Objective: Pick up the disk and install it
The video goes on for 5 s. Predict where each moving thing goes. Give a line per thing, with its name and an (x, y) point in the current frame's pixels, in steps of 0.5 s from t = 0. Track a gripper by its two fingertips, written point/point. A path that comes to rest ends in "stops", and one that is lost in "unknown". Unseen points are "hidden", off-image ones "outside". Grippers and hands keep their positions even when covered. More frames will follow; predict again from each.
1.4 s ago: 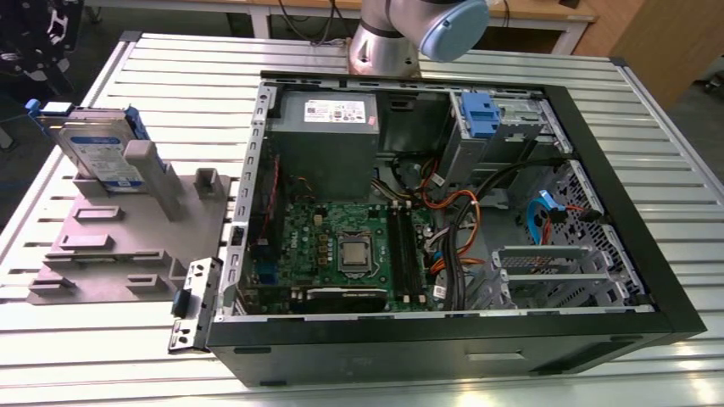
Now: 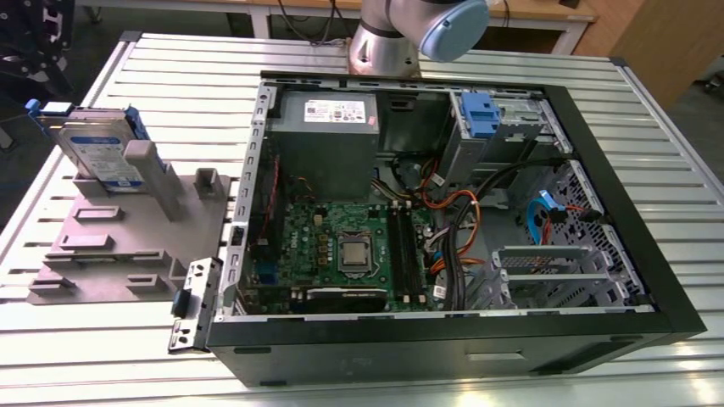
gripper: (72, 98)/(72, 98) (72, 98)/(71, 98) (71, 99)/(71, 99) (71, 100)/(71, 100) (72, 100)/(71, 100) (76, 101)/(76, 101) (80, 103)/(80, 103) (83, 106)/(83, 107) (85, 107)/(85, 108) stops

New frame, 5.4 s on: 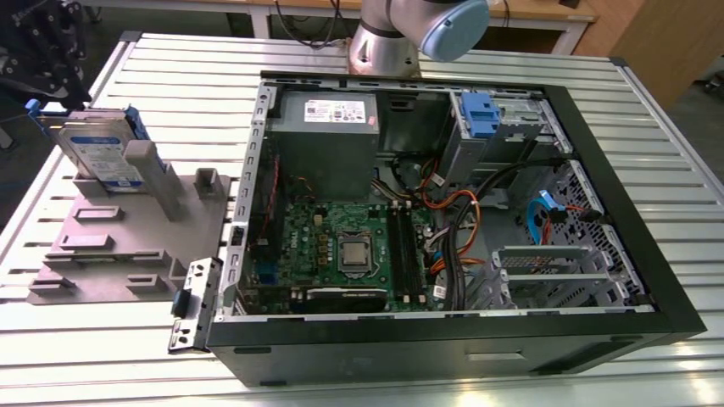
gripper: (90, 108)/(87, 112) (93, 103)/(82, 117) (96, 97)/(78, 121) (98, 92)/(74, 124) (98, 93)/(74, 124) (98, 93)/(75, 124) (100, 96)/(77, 126) stops

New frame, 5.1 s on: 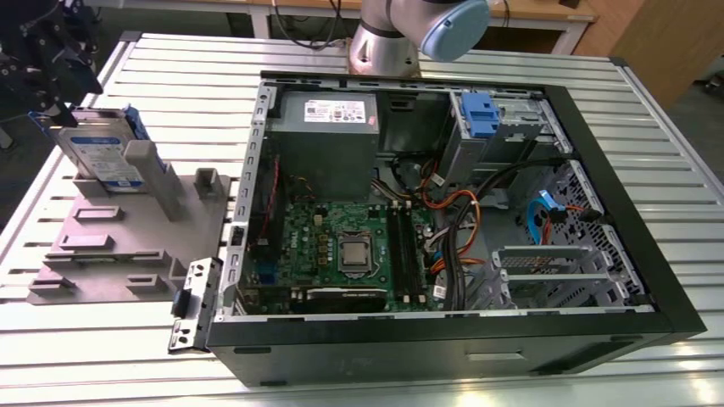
gripper: (102, 99)/(79, 130) (102, 100)/(80, 131) (106, 105)/(84, 136) (108, 110)/(87, 140) (109, 111)/(87, 141) (111, 114)/(90, 144) stops

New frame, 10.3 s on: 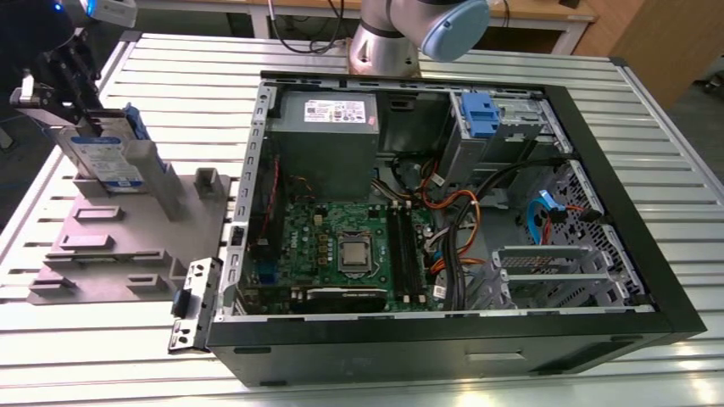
hard disk in blue caddy: (103, 148) (103, 148) (103, 148) (103, 148) (101, 145) (101, 144) (101, 144) (101, 144) (101, 144) (97, 136) (94, 129)
gripper: (107, 124)/(101, 139) (107, 124)/(101, 139) (107, 124)/(101, 139) (107, 124)/(101, 139) (105, 122)/(99, 136) (104, 120)/(98, 134) (104, 120)/(98, 134) (104, 120)/(98, 134) (104, 120)/(98, 134) (103, 117)/(96, 132) (97, 108)/(90, 122)

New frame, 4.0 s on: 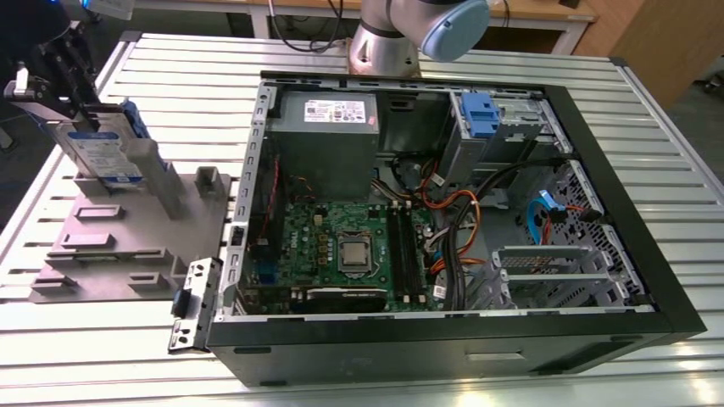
hard disk in blue caddy: (101, 144) (97, 136) (94, 129) (90, 122) (87, 115) (83, 110) (81, 105) (79, 102) (77, 99) (76, 96) (74, 93)
gripper: (104, 120)/(98, 134) (103, 117)/(96, 132) (97, 108)/(90, 122) (89, 95)/(82, 110) (83, 87)/(75, 101) (78, 79)/(70, 94) (76, 75)/(68, 90) (73, 71)/(65, 86) (71, 67)/(63, 82) (69, 64)/(60, 79) (67, 61)/(58, 76)

